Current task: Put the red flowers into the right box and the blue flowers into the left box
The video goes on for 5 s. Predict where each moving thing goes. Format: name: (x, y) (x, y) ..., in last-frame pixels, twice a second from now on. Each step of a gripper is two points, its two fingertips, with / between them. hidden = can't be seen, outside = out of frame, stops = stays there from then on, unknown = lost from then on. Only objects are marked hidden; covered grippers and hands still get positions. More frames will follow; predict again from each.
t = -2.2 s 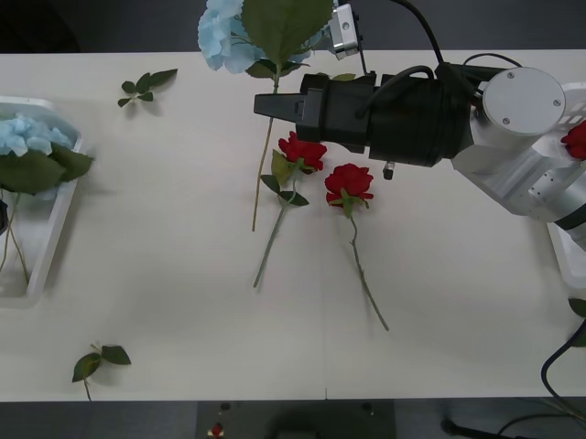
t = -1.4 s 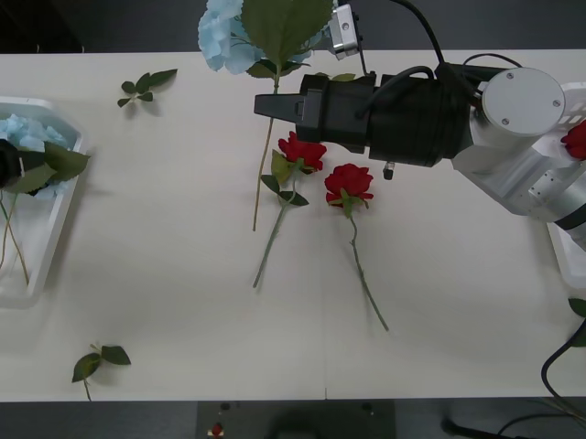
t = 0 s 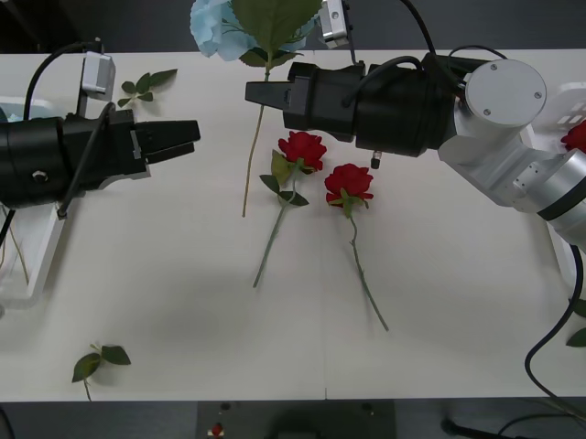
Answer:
blue hydrangea flower: (261, 81) (261, 80) (261, 81) (262, 82) (262, 84) (222, 76) (117, 73) (28, 61) hidden hidden hidden
robot's left gripper: (195, 130)/(192, 143) (244, 148)/(235, 154) (272, 157)/(264, 158) (272, 162)/(272, 162) (271, 160)/(271, 160) (248, 145)/(248, 145) (131, 136)/(131, 136) (4, 149)/(3, 149) outside outside outside
robot's right gripper: (246, 87)/(246, 87) (246, 87)/(246, 87) (247, 85)/(247, 85) (247, 85)/(247, 85) (242, 80)/(257, 84) (230, 88)/(259, 95) (295, 146)/(319, 143) (386, 198)/(420, 184) (375, 215)/(421, 199) (344, 234)/(390, 216) (332, 232)/(377, 218)

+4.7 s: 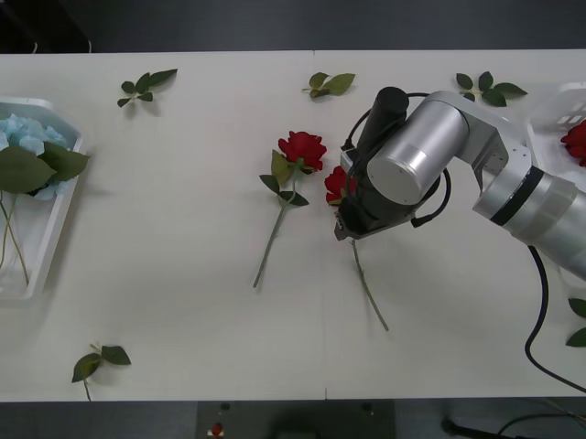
red rose with bare stem: (354, 236) (354, 236) (354, 236) (353, 236) (404, 203) (545, 95) hidden hidden hidden hidden hidden
robot's left gripper: outside outside outside (85, 140)/(36, 124) (163, 131)/(116, 128) (224, 147)/(174, 142) (280, 153)/(232, 153) (300, 178)/(254, 174) (304, 202)/(259, 193) (309, 199)/(270, 189) (285, 190)/(284, 189)
robot's right gripper: (339, 233)/(385, 217) (334, 230)/(378, 217) (332, 230)/(363, 222) (346, 226)/(347, 226) (396, 193)/(396, 193) (574, 106)/(575, 106) outside outside outside outside (582, 152)/outside

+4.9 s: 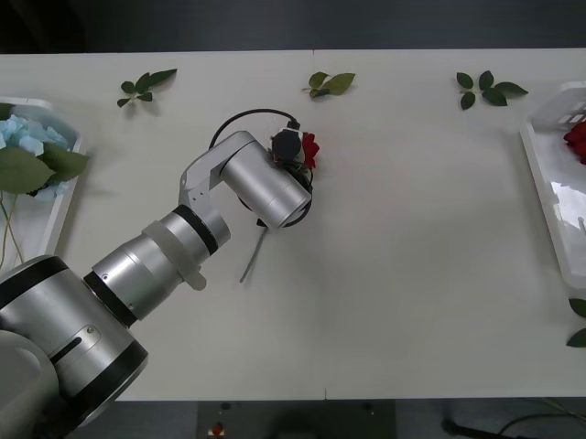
red rose with leafy stem: (281, 196) (278, 191) (287, 154) (282, 133) (277, 111) (275, 99) stops
robot's left gripper: (289, 191)/(280, 189) (286, 186)/(286, 186) (294, 149)/(293, 149) (274, 128)/(274, 128) (270, 87)/(269, 87) (269, 72)/(269, 73) (270, 75)/(270, 75) (270, 75)/(270, 75) (270, 75)/(270, 75) (273, 63)/(268, 86) (275, 50)/(267, 95)
robot's right gripper: outside (513, 133)/(562, 124) (463, 145)/(506, 146) (413, 153)/(443, 156) (387, 177)/(401, 165) (339, 186)/(348, 166) (303, 177)/(315, 158) (240, 173)/(258, 159) (241, 152)/(242, 151) stops

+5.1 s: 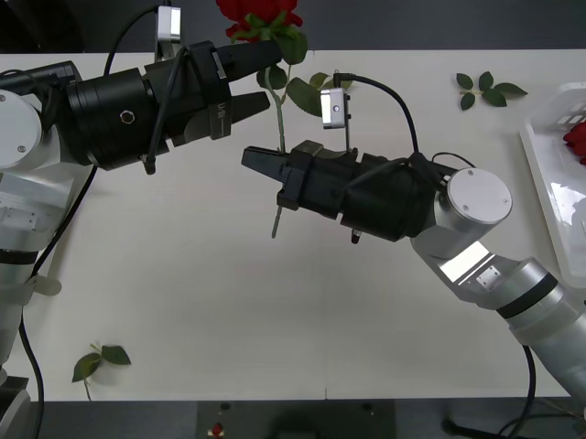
red rose with leafy stem: (277, 97) (374, 94) (557, 86) hidden hidden hidden (575, 183) stops
robot's left gripper: (275, 50)/(267, 95) (278, 52)/(269, 94) (227, 102)/(211, 128) (179, 149)/(155, 135) (153, 191)/(138, 156) (104, 204)/(100, 156) (78, 199)/(73, 151) (75, 191)/(68, 144) stops
robot's right gripper: (243, 152)/(243, 151) (345, 150)/(345, 150) (548, 149)/(549, 149) outside outside outside outside (551, 177)/outside (444, 161)/(460, 149) (404, 167)/(405, 142) (351, 179)/(350, 141)

